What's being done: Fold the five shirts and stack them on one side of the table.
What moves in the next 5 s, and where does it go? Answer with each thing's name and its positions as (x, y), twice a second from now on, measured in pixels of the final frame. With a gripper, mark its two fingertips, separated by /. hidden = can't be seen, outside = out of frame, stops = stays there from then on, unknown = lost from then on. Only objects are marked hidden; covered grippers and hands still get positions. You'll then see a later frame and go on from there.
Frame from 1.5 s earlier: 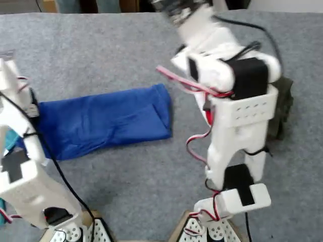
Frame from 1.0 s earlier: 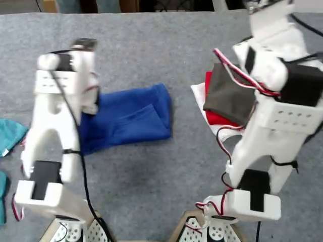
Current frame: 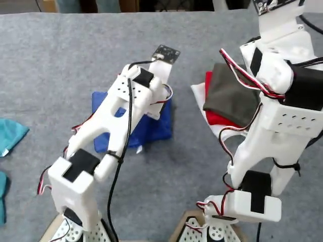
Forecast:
royal blue shirt: (132, 118) (133, 118) (134, 118) (134, 118) (134, 118) (138, 112) (150, 102) stops
left gripper: (158, 114)/(155, 115) (151, 101)/(143, 102) (144, 89)/(132, 89) (77, 98)/(68, 99) (64, 129)/(57, 130) (66, 137)/(61, 138) (71, 133)/(66, 134) (98, 122)/(92, 123) (125, 122)/(121, 122) (123, 120)/(118, 120) (117, 107)/(112, 107)
right gripper: (253, 46)/(258, 43) (244, 54)/(249, 51) (235, 62)/(240, 58) (161, 86)/(167, 83) (130, 115)/(137, 111) (141, 107)/(144, 105) (162, 88)/(165, 86) (166, 86)/(169, 84) (178, 79)/(184, 76) (188, 69)/(198, 65) (180, 83)/(191, 80)

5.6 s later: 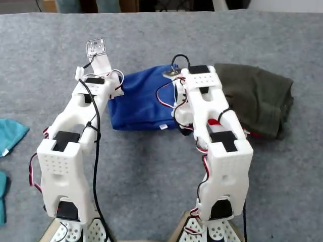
royal blue shirt: (150, 99) (149, 100) (149, 102) (147, 102) stops
left gripper: (114, 99)/(111, 100) (112, 112)/(109, 112) (111, 124)/(107, 124) (106, 116)/(99, 118) (100, 103)/(90, 107) (94, 93)/(80, 99) (94, 93)/(80, 99) (94, 93)/(80, 99) (100, 87)/(83, 95) (106, 81)/(85, 90) (112, 74)/(88, 85)
right gripper: (185, 134)/(197, 126) (184, 131)/(194, 125) (184, 128)/(191, 124) (178, 125)/(184, 122) (171, 123)/(176, 120) (165, 121)/(170, 118) (164, 119)/(169, 116) (164, 120)/(173, 116) (166, 118)/(173, 115) (168, 117)/(173, 114) (170, 115)/(174, 112)

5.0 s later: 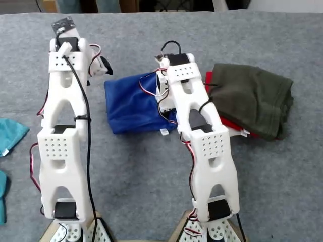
royal blue shirt: (145, 102) (146, 102) (147, 102) (177, 87) (207, 72) (234, 83) (242, 97) (241, 100) stops
left gripper: (112, 74)/(88, 85) (114, 80)/(100, 86) (115, 87)/(112, 88) (140, 75)/(137, 76) (166, 64)/(163, 65) (197, 70)/(194, 71) (207, 78)/(200, 79) (180, 70)/(169, 71) outside outside outside
right gripper: (170, 115)/(174, 112) (170, 114)/(174, 112) (171, 114)/(174, 112) (201, 100)/(205, 98) (232, 85)/(236, 84) (261, 98)/(264, 97) (269, 114)/(273, 113) (267, 114)/(276, 113) (266, 106)/(279, 106) (268, 96)/(282, 96) (259, 91)/(270, 90)

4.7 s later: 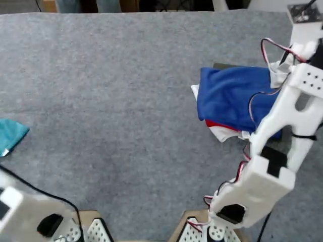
teal shirt: (6, 154) (6, 154) (6, 154) (41, 149) (79, 135) (87, 124) (77, 114) stops
left gripper: outside outside (4, 159)/(1, 161) (72, 142)/(69, 144) (118, 113)/(114, 113) (102, 92)/(95, 93) (61, 91)/(56, 92) (60, 98)/(57, 99) stops
right gripper: (276, 88)/(288, 88) (247, 93)/(257, 91) (238, 106)/(246, 103) (239, 111)/(247, 108) (234, 117)/(242, 114) (199, 127)/(208, 123) (146, 129)/(157, 123) (124, 112)/(134, 106) (125, 115)/(135, 109) (126, 115)/(134, 110) (126, 115)/(132, 111)

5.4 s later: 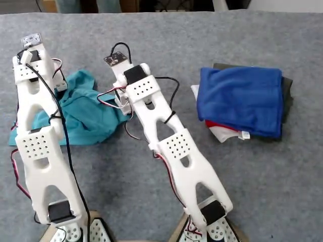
teal shirt: (76, 114) (88, 116) (103, 119) (117, 127) (122, 139) (126, 145) (126, 146) (125, 146) (122, 150) (120, 152) (120, 152)
left gripper: (60, 98)/(57, 99) (53, 103)/(34, 112) (50, 117)/(32, 127) (55, 145)/(51, 147) (65, 163)/(62, 165) (70, 154)/(59, 161) (80, 125)/(59, 138) (113, 108)/(99, 113) (97, 120)/(91, 121) (86, 128)/(74, 134) (89, 122)/(72, 132)
right gripper: (127, 114)/(131, 112) (153, 115)/(157, 113) (182, 120)/(185, 118) (201, 125)/(205, 123) (202, 123)/(205, 121) (202, 126)/(205, 123) (202, 127)/(205, 125) (202, 125)/(205, 123) (191, 126)/(194, 124) (183, 129)/(185, 127) (181, 131)/(183, 129)

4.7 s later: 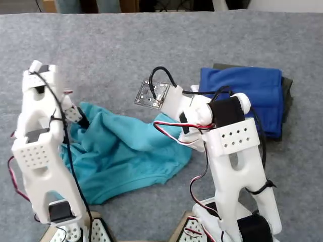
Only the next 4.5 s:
teal shirt: (120, 152) (120, 152) (120, 152) (118, 148) (108, 129) (100, 108) (109, 101) (121, 124) (127, 134) (110, 130)
left gripper: (87, 128)/(70, 137) (90, 118)/(73, 128) (93, 108)/(76, 118) (90, 97)/(74, 106) (61, 75)/(52, 81) (35, 56)/(32, 59) outside (4, 164)/(1, 166) (9, 141)/(5, 144) (12, 105)/(9, 107)
right gripper: (181, 131)/(183, 129) (181, 131)/(183, 129) (181, 131)/(183, 129) (179, 125)/(182, 123) (173, 97)/(176, 94) (170, 61)/(175, 58) (192, 21)/(200, 13) (216, 35)/(224, 21) (195, 37)/(203, 24) (154, 16)/(159, 6)

